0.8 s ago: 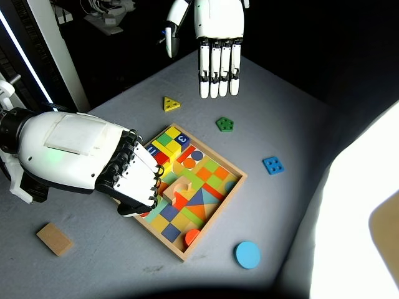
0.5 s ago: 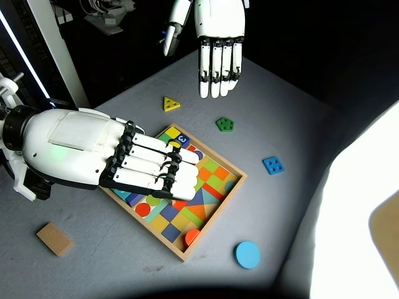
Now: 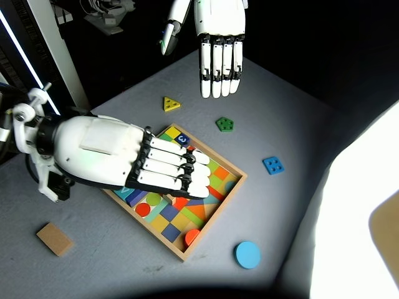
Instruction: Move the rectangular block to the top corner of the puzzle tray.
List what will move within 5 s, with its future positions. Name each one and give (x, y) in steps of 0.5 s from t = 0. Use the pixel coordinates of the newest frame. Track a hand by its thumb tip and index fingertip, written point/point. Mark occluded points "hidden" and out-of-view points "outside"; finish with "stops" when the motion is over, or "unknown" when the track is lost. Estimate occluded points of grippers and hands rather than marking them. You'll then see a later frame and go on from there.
wooden block with arch cutout: (177, 190) (177, 190) hidden hidden hidden hidden hidden hidden hidden (170, 196) (170, 196)
left robot hand: (147, 137)/(209, 159) (160, 149)/(212, 165) (167, 153)/(207, 181) (167, 154)/(201, 187) (169, 156)/(201, 187) (171, 159)/(202, 187) (171, 159)/(200, 187) (167, 161)/(196, 194) (166, 159)/(198, 194) (166, 155)/(200, 187) (157, 153)/(190, 185)
right robot hand: (164, 54)/(206, 97) (160, 54)/(199, 98) stops

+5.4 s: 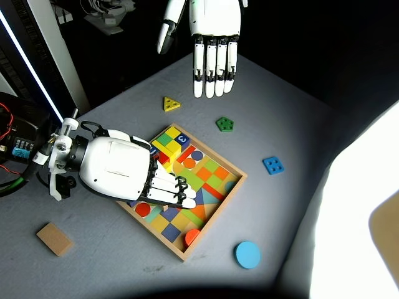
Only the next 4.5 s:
wooden block with arch cutout: (170, 196) hidden hidden hidden hidden (188, 235) hidden hidden hidden (188, 235)
left robot hand: (156, 156)/(185, 185) (153, 159)/(181, 189) (154, 160)/(183, 190) (159, 171)/(187, 206) (164, 182)/(192, 222) (167, 184)/(199, 230) (170, 173)/(209, 227) (172, 163)/(219, 224) (144, 144)/(173, 189) (127, 132)/(145, 168)
right robot hand: (160, 53)/(198, 97) (159, 53)/(198, 97) (160, 53)/(198, 97) (160, 53)/(198, 97) (160, 53)/(198, 97) (160, 53)/(198, 96) (161, 53)/(199, 96) (161, 53)/(199, 96) (165, 53)/(198, 82) (166, 54)/(196, 74)

